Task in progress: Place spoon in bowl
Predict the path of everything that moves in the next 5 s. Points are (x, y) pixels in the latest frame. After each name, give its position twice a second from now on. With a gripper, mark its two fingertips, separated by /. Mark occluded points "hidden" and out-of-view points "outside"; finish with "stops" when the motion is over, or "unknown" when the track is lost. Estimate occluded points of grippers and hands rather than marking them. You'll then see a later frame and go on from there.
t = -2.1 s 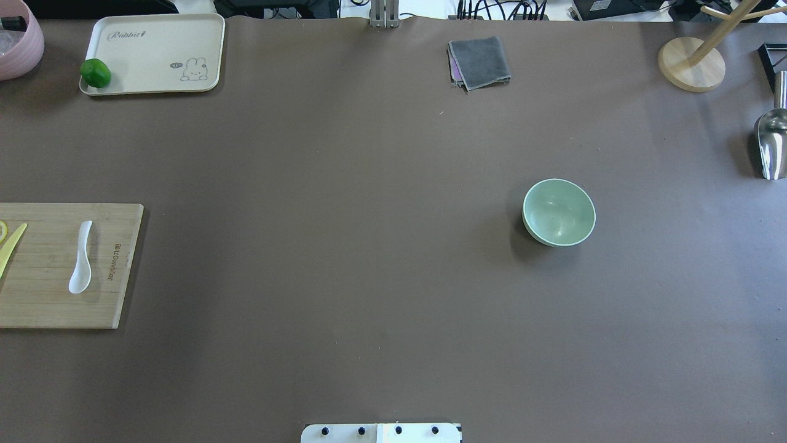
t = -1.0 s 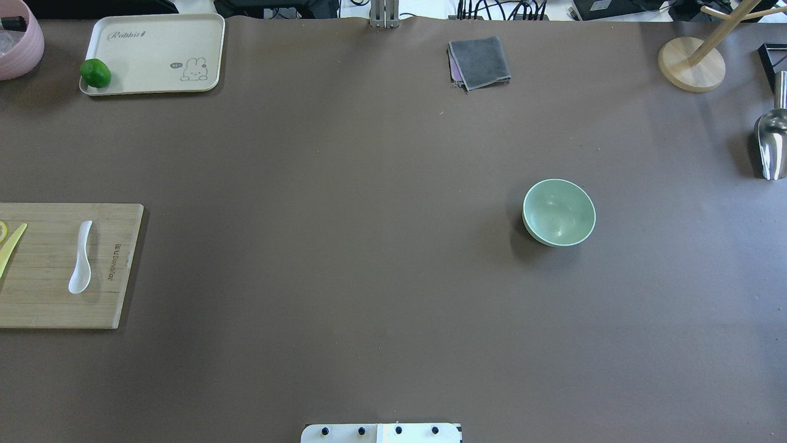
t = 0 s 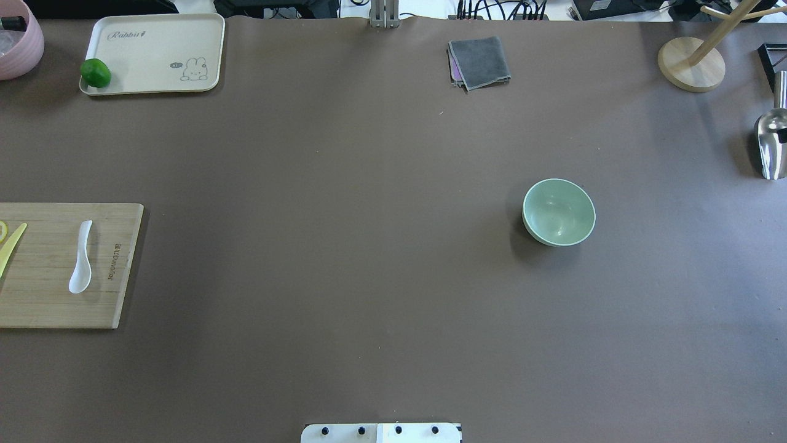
light green bowl: (558, 213) (558, 213) (558, 213) (558, 213) (558, 213) (505, 207) (435, 218) (381, 234) stops
robot's left gripper: outside outside outside outside outside outside outside outside outside outside/(7, 194) (23, 241)/(66, 233)
robot's right gripper: (775, 138)/outside (660, 157)/(704, 165) (572, 188)/(610, 199) (575, 211)/(609, 220) (580, 220)/(598, 225) (550, 215)/(552, 215) (450, 231)/(453, 232) (406, 239)/(413, 242) (402, 188)/(440, 197) (534, 116)/(585, 118) (710, 96)/(759, 89)

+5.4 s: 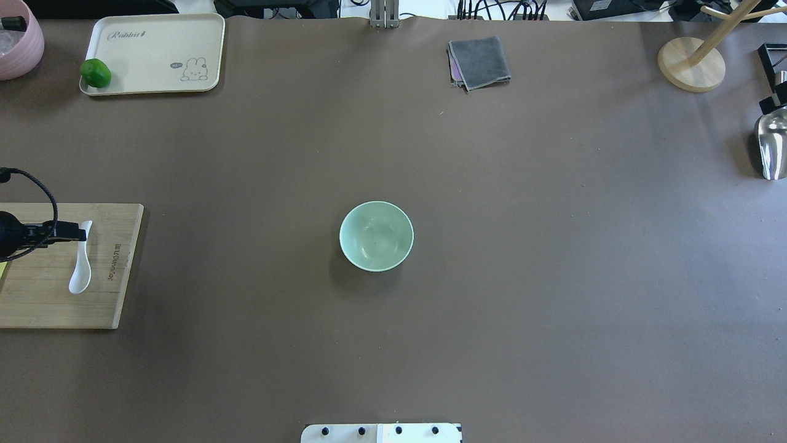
white ceramic spoon: (81, 261) (81, 261) (80, 261) (102, 248) (218, 218) (311, 219) (367, 230) stops
robot's left gripper: (47, 242)/(84, 236) (70, 241)/(95, 238) (79, 242)/(91, 240) (103, 230)/(110, 229) (211, 198)/(218, 195) (321, 206)/(328, 202) (358, 220)/(367, 215) (327, 222)/(366, 207) (200, 190)/(251, 186) outside/(23, 152) outside
robot's right gripper: (766, 107)/outside (775, 112)/outside (776, 112)/outside (776, 113)/outside (780, 120)/outside (784, 123)/outside (785, 124)/outside (786, 125)/outside outside outside outside

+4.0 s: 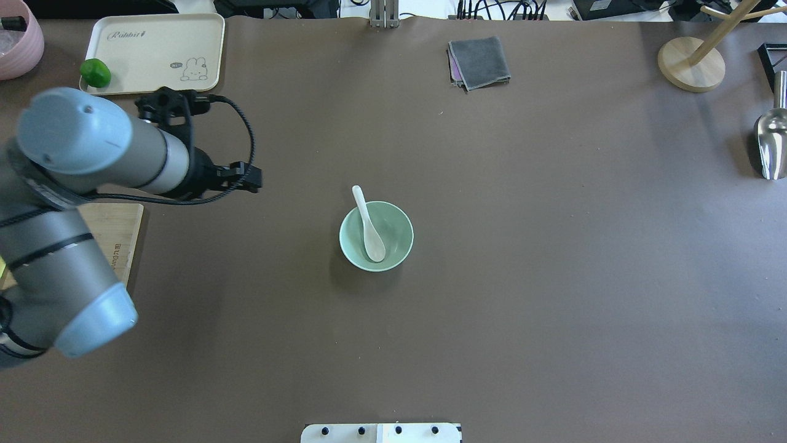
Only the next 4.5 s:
robot's left gripper: (204, 191)/(254, 187) outside/(28, 152) outside outside outside outside outside outside stops

